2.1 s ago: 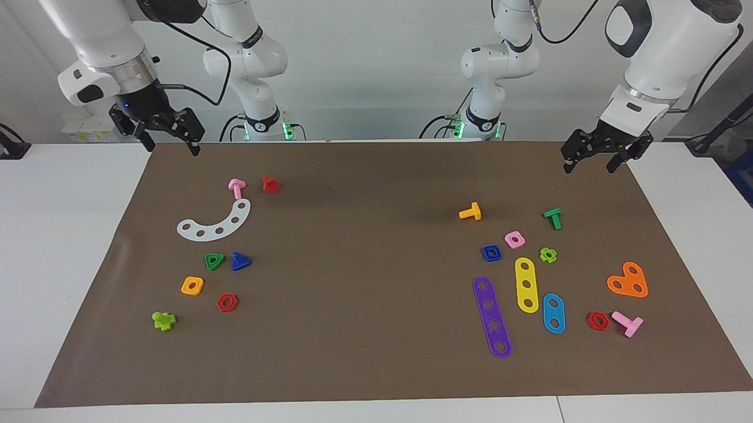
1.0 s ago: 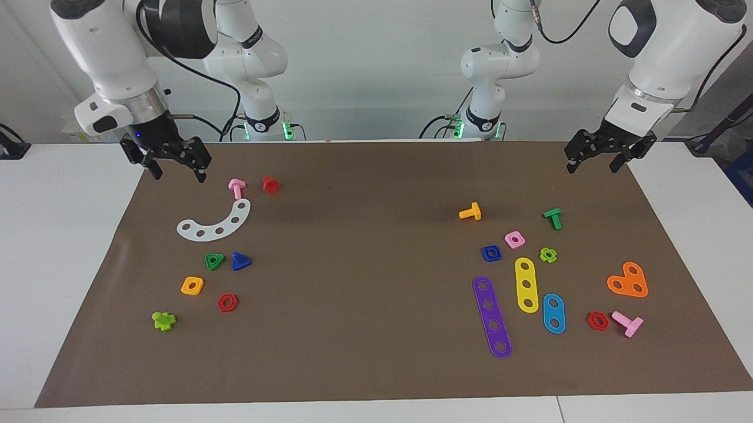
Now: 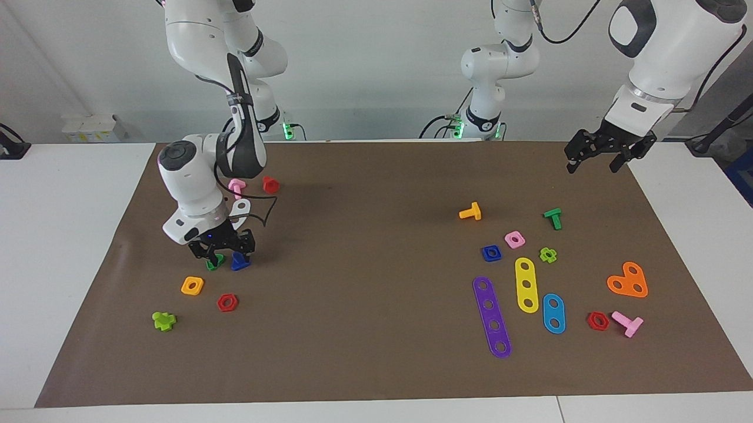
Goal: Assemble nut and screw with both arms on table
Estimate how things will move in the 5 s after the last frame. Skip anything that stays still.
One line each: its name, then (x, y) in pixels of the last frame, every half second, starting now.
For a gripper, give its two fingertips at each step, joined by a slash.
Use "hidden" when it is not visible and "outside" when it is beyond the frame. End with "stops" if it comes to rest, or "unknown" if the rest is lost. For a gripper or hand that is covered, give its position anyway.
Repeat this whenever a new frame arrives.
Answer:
blue triangular-head screw: (240, 261) (240, 261) (240, 261) (241, 262) (254, 260) (299, 260) (356, 270) (383, 284) (382, 291) stops
robot's left gripper: (574, 170)/(613, 169) (574, 170)/(613, 169) (574, 170)/(613, 169) (574, 170)/(613, 169) (573, 170)/(613, 169) (573, 170)/(613, 169) (576, 170)/(616, 168) (573, 168)/(612, 166) (558, 175)/(594, 174) (547, 182)/(583, 181) (532, 203)/(566, 200)
robot's right gripper: (225, 264)/(249, 261) (230, 263)/(246, 261) (233, 263)/(243, 261) (235, 262)/(242, 261) (238, 263)/(245, 262) (294, 255)/(303, 255) (362, 274)/(370, 274) (381, 284)/(389, 284) (377, 290)/(384, 291) (371, 290)/(387, 291) (336, 272)/(373, 277)

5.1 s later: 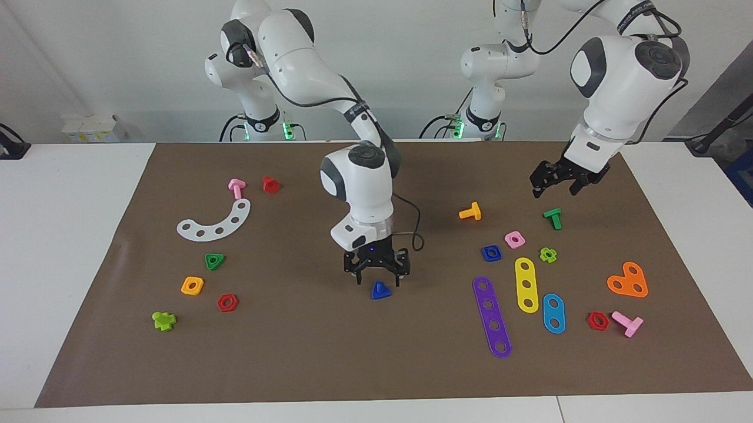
blue square nut: (491, 253) (491, 253) (491, 253) (491, 253) (491, 253) (492, 254) (483, 256) (460, 260) (414, 266) (388, 279) (379, 276)
robot's left gripper: (530, 208)/(562, 205) (511, 236)/(538, 231) (486, 253)/(510, 247) (481, 259)/(504, 254) (482, 257)/(503, 252) (485, 257)/(499, 254) (487, 261)/(502, 258) (441, 260)/(458, 258) (400, 270)/(418, 269) (377, 280)/(394, 280) (369, 278)/(386, 278)
robot's right gripper: (317, 263)/(355, 270) (215, 214)/(256, 223) (153, 175)/(194, 181) (137, 157)/(180, 160) (144, 157)/(186, 160) stops

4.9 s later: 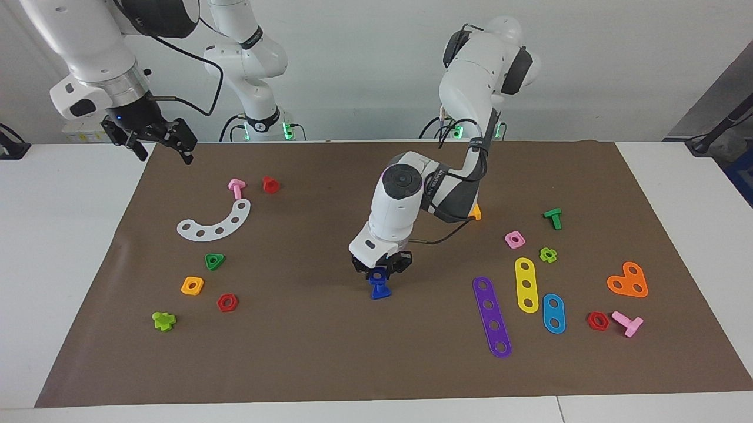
robot's left gripper: (368, 277)/(385, 277) (374, 281)/(391, 281) (373, 282)/(390, 282) (370, 282)/(387, 282) (371, 283)/(388, 283) (372, 286)/(389, 286) (370, 286)/(391, 286) (369, 285)/(398, 285) (429, 277)/(460, 273) (537, 241)/(569, 240) (549, 192)/(586, 191)

